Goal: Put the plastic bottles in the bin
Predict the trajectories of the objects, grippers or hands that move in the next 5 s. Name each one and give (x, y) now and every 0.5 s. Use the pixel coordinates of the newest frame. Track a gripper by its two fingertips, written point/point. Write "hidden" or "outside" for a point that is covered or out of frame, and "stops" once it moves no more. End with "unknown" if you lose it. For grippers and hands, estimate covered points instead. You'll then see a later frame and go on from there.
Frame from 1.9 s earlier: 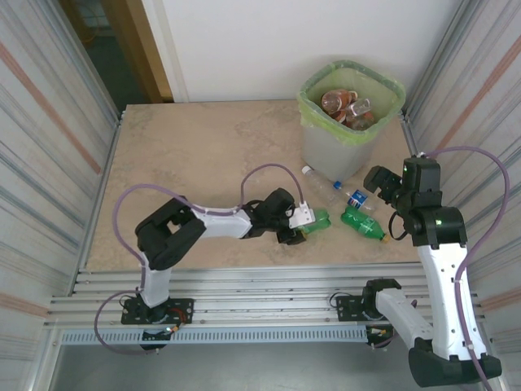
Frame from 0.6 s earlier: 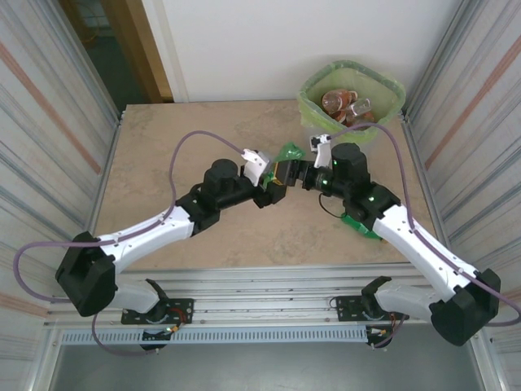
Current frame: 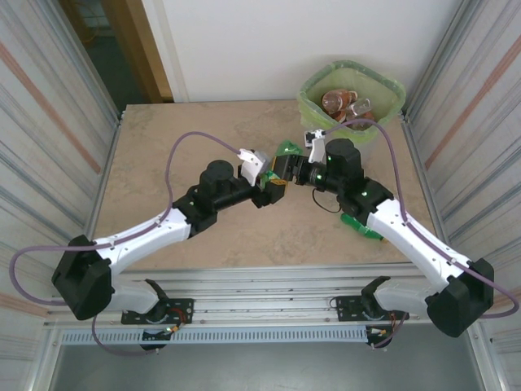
green plastic bottle: (280, 160) (311, 134) (332, 123) (353, 111) (374, 99) (356, 103) (352, 109) (351, 115) stops
robot's left gripper: (274, 168)/(287, 182) (253, 158)/(276, 180) (246, 163)/(270, 184) (242, 164)/(267, 184) (239, 164)/(264, 183) stops
robot's right gripper: (273, 161)/(284, 162) (303, 128)/(316, 130) (372, 98)/(385, 105) (376, 89)/(391, 95) (370, 90)/(386, 95) (347, 96)/(364, 96) (344, 105)/(364, 104) (337, 99)/(356, 98) (339, 103)/(349, 103) (343, 105)/(357, 106) (353, 104)/(373, 107)

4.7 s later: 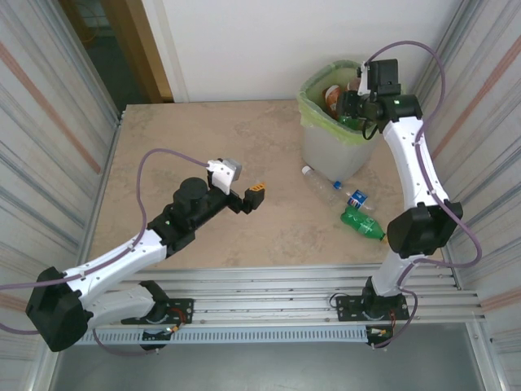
green plastic bottle: (363, 224) (363, 224) (363, 224) (363, 224) (362, 224) (359, 225) (353, 224) (346, 222) (342, 218) (347, 207) (356, 186)
robot's left gripper: (238, 166)/(263, 184) (235, 165)/(261, 182) (232, 163)/(258, 179) (234, 165)/(259, 179) (231, 167)/(257, 179) (231, 168)/(256, 179) (231, 168)/(256, 179) (232, 170)/(257, 181) (230, 169)/(255, 179) (227, 169)/(253, 178) (224, 168)/(250, 176)
robot's right gripper: (343, 104)/(360, 105) (365, 126)/(386, 130) (370, 191)/(398, 207) (362, 207)/(386, 224) (357, 203)/(380, 220) (355, 207)/(377, 225) (341, 214)/(365, 230) (333, 224)/(356, 235) (331, 224)/(349, 231) (336, 215)/(354, 221) (344, 199)/(363, 206)

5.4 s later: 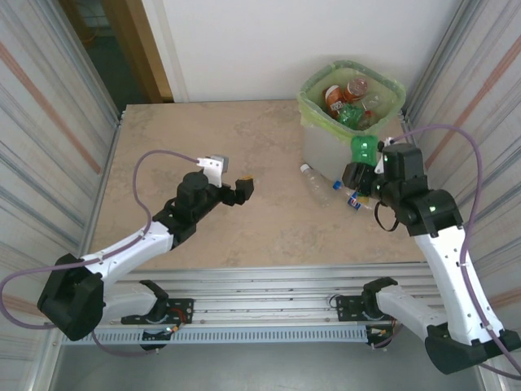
green plastic bottle: (364, 167) (365, 100) (350, 92) (335, 88) (330, 93) (326, 98) stops
robot's left gripper: (224, 170)/(250, 177) (222, 174)/(248, 181) (220, 174)/(246, 181) (218, 176)/(245, 182) (218, 176)/(244, 182) (218, 176)/(244, 182) (216, 177)/(243, 183) (208, 183)/(235, 187) (194, 189)/(222, 190) stops
robot's right gripper: (350, 171)/(369, 177) (354, 108)/(373, 111) (341, 93)/(359, 94) (324, 100)/(343, 98) (322, 104)/(345, 100) (323, 102)/(347, 98) (322, 133)/(349, 127) (301, 184)/(329, 175) (294, 200)/(321, 187) (300, 198)/(323, 185) (302, 194)/(321, 182)

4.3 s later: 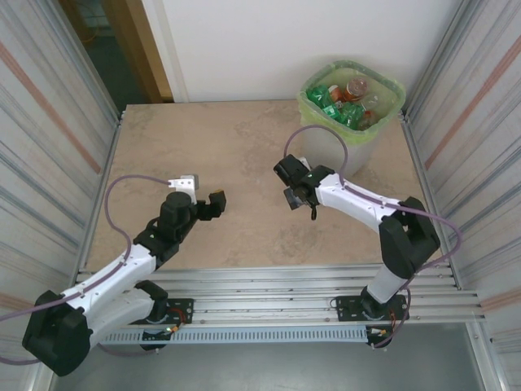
clear bottle with white cap: hidden hidden hidden hidden hidden (317, 120) (360, 94) (363, 101) (361, 114) stops
robot's right gripper: (299, 196)/(324, 184) (301, 195)/(322, 182) (301, 196)/(317, 186) (288, 202)/(300, 192) (270, 177)/(286, 168) (312, 128)/(331, 125) (351, 104)/(369, 107) (357, 100)/(373, 108) (360, 98)/(383, 111) (366, 106)/(395, 120) (377, 162)/(405, 178)

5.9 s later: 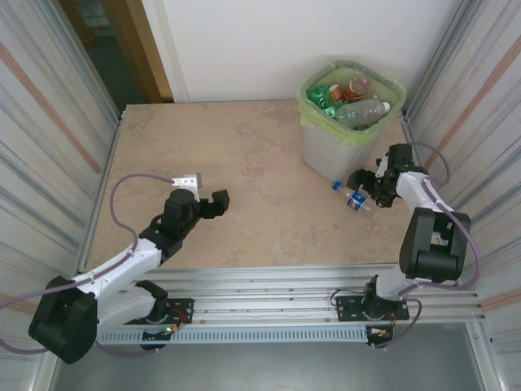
clear bottle with blue label: (355, 198) (350, 202) (348, 204) (358, 199) (382, 172) (385, 127) (368, 84) (349, 69) (344, 77) (341, 88) (339, 89)
robot's right gripper: (351, 186)/(372, 197) (345, 195)/(367, 204) (340, 203)/(360, 210) (346, 206)/(358, 211) (372, 181)/(386, 187) (379, 132)/(393, 139) (357, 85)/(369, 92) (340, 70)/(351, 76) (336, 74)/(351, 82) (335, 76)/(352, 85) (337, 74)/(358, 84)

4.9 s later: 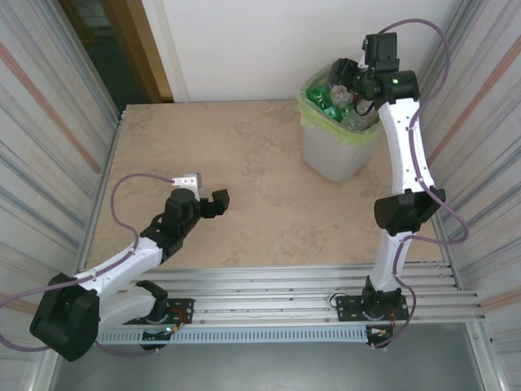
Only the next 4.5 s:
robot's left gripper: (197, 192)/(223, 191) (186, 189)/(214, 188) (164, 187)/(194, 183) (143, 185)/(173, 180) (147, 189)/(176, 188) (161, 187)/(188, 190) (163, 177)/(190, 181) stops
robot's right gripper: (336, 74)/(356, 83) (353, 98)/(383, 107) (384, 177)/(418, 191) (378, 197)/(409, 210) (370, 202)/(401, 209) (371, 196)/(401, 202) (359, 198)/(388, 201) (348, 185)/(375, 185) (344, 189)/(369, 188) (344, 179)/(368, 178)

